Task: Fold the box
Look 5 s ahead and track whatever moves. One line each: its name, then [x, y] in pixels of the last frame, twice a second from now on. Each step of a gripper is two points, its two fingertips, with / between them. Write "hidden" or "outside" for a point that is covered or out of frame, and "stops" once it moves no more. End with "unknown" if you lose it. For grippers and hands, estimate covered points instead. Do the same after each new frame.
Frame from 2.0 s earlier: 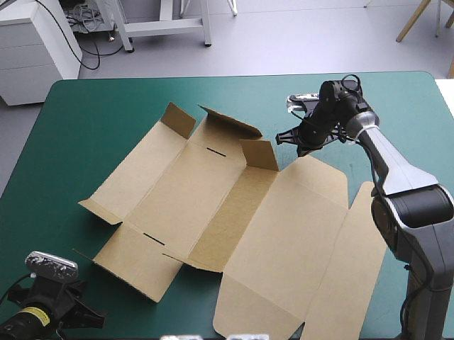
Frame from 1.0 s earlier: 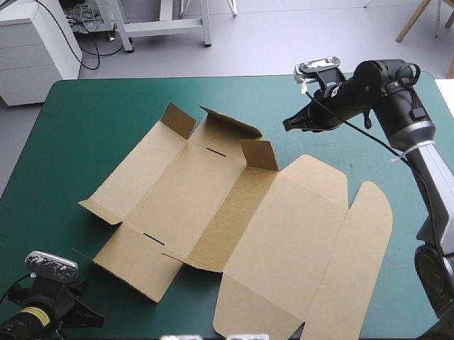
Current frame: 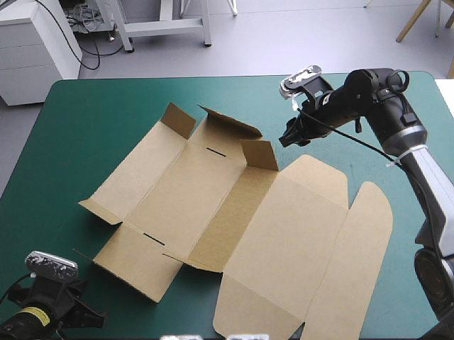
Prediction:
brown cardboard box: [245, 227] [245, 227] [245, 227] [245, 226] [238, 230] [238, 242] [238, 245] [238, 248] stops
right gripper: [294, 142]/[305, 144] [272, 153]/[279, 151] [259, 159]/[262, 156] [255, 161]/[257, 158] [240, 169]/[240, 166] [239, 177]/[238, 174] [236, 179]/[236, 175] [234, 181]/[234, 177] [245, 170]/[244, 160] [307, 139]/[312, 129] [387, 146]/[396, 143]

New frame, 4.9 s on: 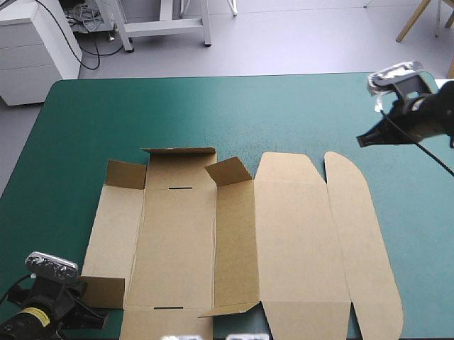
left gripper: [81, 283]/[87, 285] [81, 283]/[87, 285] [87, 284]/[92, 287] [94, 279]/[99, 282] [103, 217]/[109, 221] [34, 180]/[39, 186] [26, 199]/[32, 211] [39, 206]/[43, 223] [74, 230]/[72, 248] [97, 251]/[95, 263] [99, 255]/[96, 267]
right gripper: [384, 128]/[393, 126] [397, 216]/[408, 210] [394, 256]/[408, 254] [391, 256]/[405, 255] [385, 264]/[398, 263] stops

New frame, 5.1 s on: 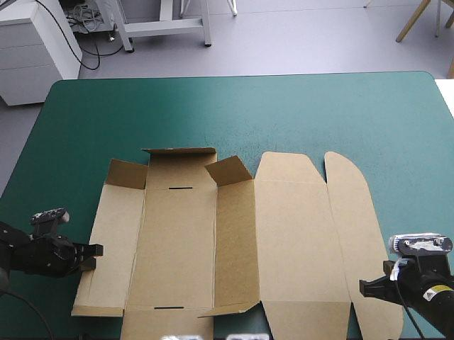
brown cardboard box: [238, 249] [239, 249] [240, 249] [241, 248] [242, 248] [242, 235] [243, 222] [251, 224] [264, 231] [267, 234] [267, 236]
left gripper: [99, 255]/[96, 268] [100, 255]/[97, 268] [103, 257]/[104, 269] [116, 262]/[116, 270] [130, 267]/[129, 271] [142, 217]/[142, 221] [154, 165]/[155, 169] [185, 140]/[185, 144] [220, 138]/[220, 143] [237, 141]/[237, 145] [235, 145]/[234, 150]

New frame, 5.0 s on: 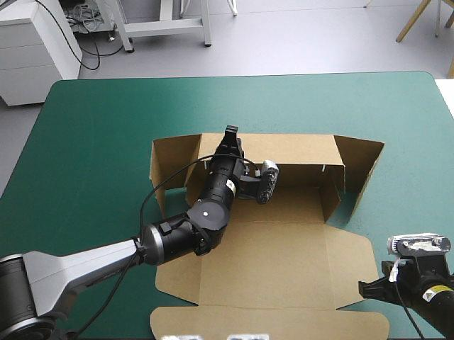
right gripper: [383, 264]/[397, 263] [379, 264]/[399, 263] [365, 263]/[411, 262] [365, 216]/[406, 217] [365, 169]/[401, 172] [361, 141]/[392, 147] [348, 172]/[370, 179] [338, 196]/[356, 203] [332, 202]/[348, 210] [325, 190]/[338, 202] [327, 187]/[338, 199]

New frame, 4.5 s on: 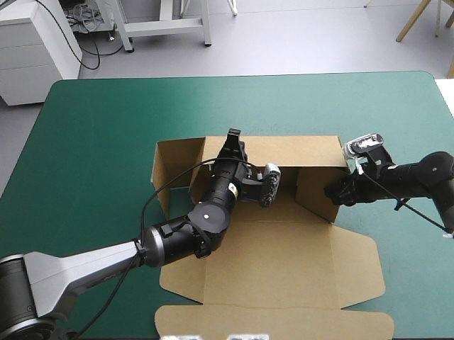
brown cardboard box: [267, 237] [268, 237] [269, 237] [268, 235] [267, 234] [267, 234] [267, 231] [265, 228] [268, 223] [267, 221] [265, 219]
left gripper: [240, 146]/[239, 151] [238, 146]/[237, 151] [236, 147]/[236, 151] [238, 146]/[237, 151] [238, 144]/[238, 149] [241, 142]/[228, 146] [226, 130]/[182, 134] [133, 118]/[148, 126] [73, 120]/[99, 125] [52, 132]/[67, 133] [54, 139]/[68, 138]
right gripper: [325, 190]/[338, 203] [327, 187]/[338, 199] [329, 184]/[338, 195] [331, 181]/[339, 191] [331, 180]/[338, 188] [331, 179]/[337, 184] [334, 177]/[339, 180] [336, 175]/[341, 178] [326, 157]/[331, 160] [309, 146]/[320, 149] [310, 130]/[326, 133]

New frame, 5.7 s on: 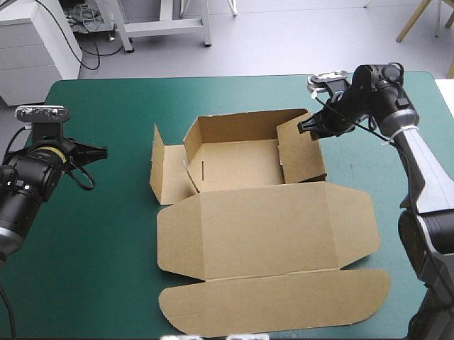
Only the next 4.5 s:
brown cardboard box: [265, 218] [265, 217] [268, 218] [286, 219] [309, 214] [321, 210] [315, 208] [319, 209] [322, 216] [312, 218]
left gripper: [61, 138]/[74, 140] [61, 140]/[74, 142] [61, 140]/[74, 142] [64, 139]/[76, 140] [77, 132]/[89, 133] [115, 127]/[125, 127] [141, 135]/[146, 148] [187, 171]/[187, 179] [197, 161]/[197, 169] [199, 160]/[199, 168]
right gripper: [312, 137]/[323, 137] [304, 153]/[314, 151] [306, 155]/[313, 154] [323, 146]/[329, 145] [358, 136]/[364, 136] [384, 135]/[390, 135] [387, 133]/[393, 133] [387, 133]/[393, 133] [386, 139]/[393, 139] [372, 144]/[377, 146]

